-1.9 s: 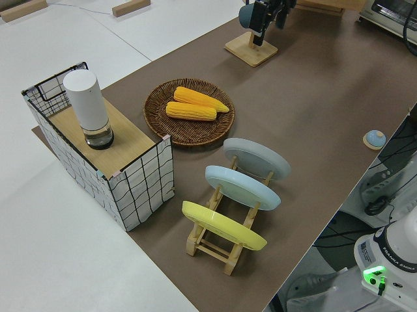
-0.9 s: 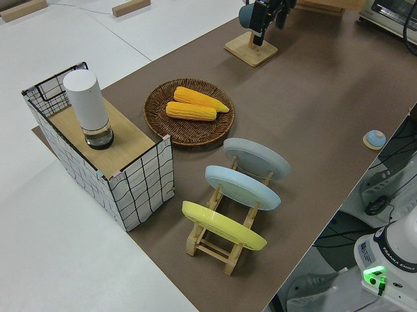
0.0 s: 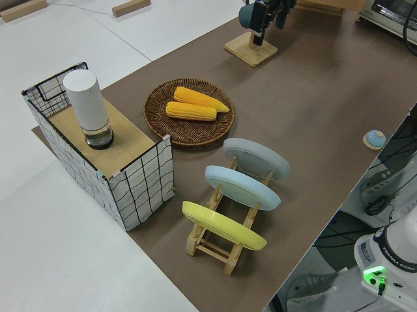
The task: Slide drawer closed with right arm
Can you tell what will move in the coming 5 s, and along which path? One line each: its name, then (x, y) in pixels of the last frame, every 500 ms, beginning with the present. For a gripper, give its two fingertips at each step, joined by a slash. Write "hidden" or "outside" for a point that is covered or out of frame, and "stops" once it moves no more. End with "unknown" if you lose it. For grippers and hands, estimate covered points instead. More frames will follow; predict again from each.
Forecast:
right gripper: outside outside outside outside outside outside (352, 10)/(355, 11) (353, 5)/(356, 6) (354, 1)/(356, 1) (352, 2)/(355, 3) outside

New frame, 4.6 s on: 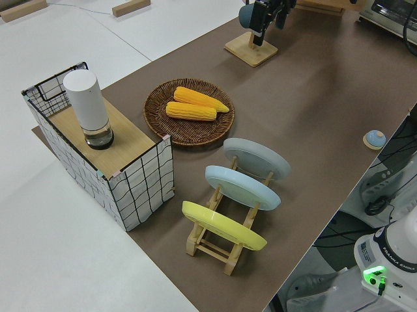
wooden drawer: (332, 2) (328, 2) (324, 1) stops

